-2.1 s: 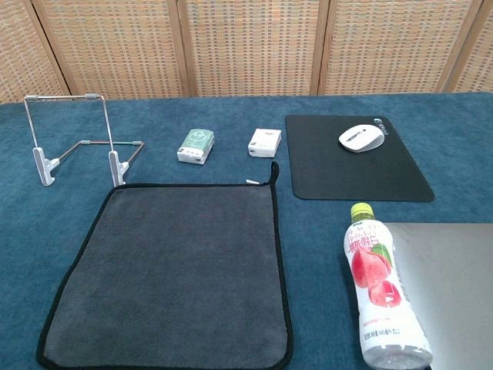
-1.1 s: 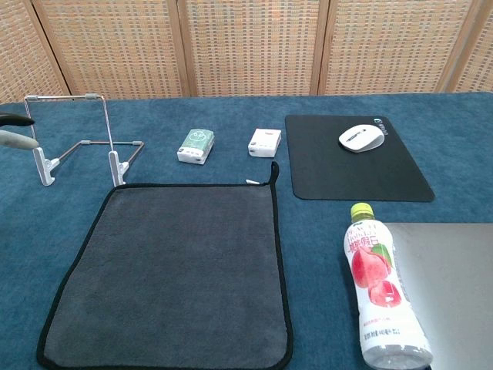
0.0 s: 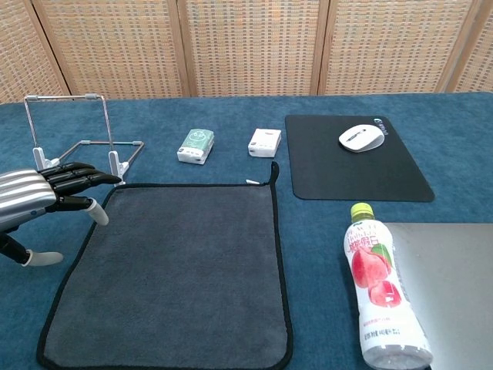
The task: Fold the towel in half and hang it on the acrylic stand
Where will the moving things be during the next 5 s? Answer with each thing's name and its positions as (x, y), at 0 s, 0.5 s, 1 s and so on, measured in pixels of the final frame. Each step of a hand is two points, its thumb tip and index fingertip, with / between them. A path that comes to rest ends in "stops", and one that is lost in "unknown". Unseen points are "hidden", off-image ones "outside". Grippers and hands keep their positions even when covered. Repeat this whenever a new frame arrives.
gray and blue towel: (174, 276) (174, 276) (174, 276) (174, 276) (174, 276) (174, 276) (173, 276) (175, 275) (186, 276) (210, 277) (224, 277)
five-fingered robot hand: (62, 257)/(106, 223) (74, 258)/(116, 229) (81, 258)/(118, 235) (88, 254)/(123, 236) (88, 248)/(116, 237) (88, 241)/(107, 238) (90, 234)/(104, 237) (100, 228)/(114, 232) (145, 214)/(159, 219) (203, 220)/(213, 224) (237, 224)/(246, 228)

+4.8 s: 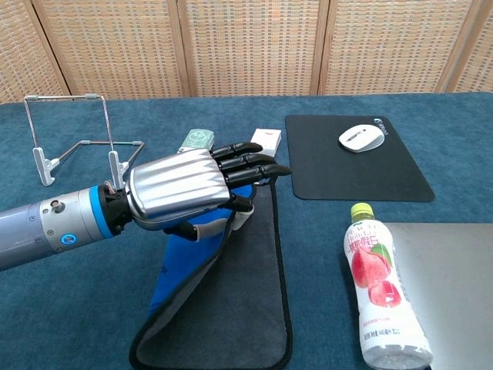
gray and blue towel: (221, 277) (230, 276) (237, 274) stops
five-fingered robot hand: (227, 224)/(234, 228) (253, 224)/(264, 227) (270, 227)/(279, 227) (275, 219)/(325, 178) (251, 186)/(300, 134) (208, 175)/(234, 138) (194, 181)/(211, 155) (202, 184)/(215, 163) (203, 192)/(214, 173) (202, 197)/(212, 177) (203, 199)/(212, 179)

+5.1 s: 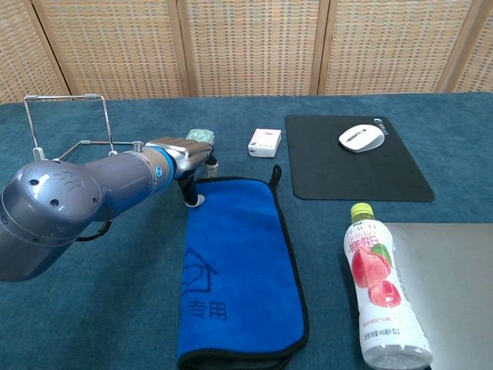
gray and blue towel: (240, 274) (240, 275) (240, 274) (240, 262) (228, 205) (195, 122) (132, 75) (82, 74) (66, 89) (65, 100) (67, 117)
five-fingered robot hand: (203, 199)/(213, 180) (205, 202)/(208, 187) (205, 201)/(206, 187) (209, 180)/(209, 165) (197, 122)/(197, 105) (174, 56)/(173, 37) outside outside outside outside outside

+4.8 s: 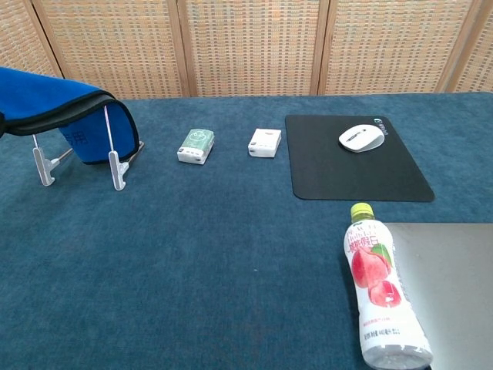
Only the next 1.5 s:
gray and blue towel: (68, 113) (65, 125) (65, 135) (75, 133)

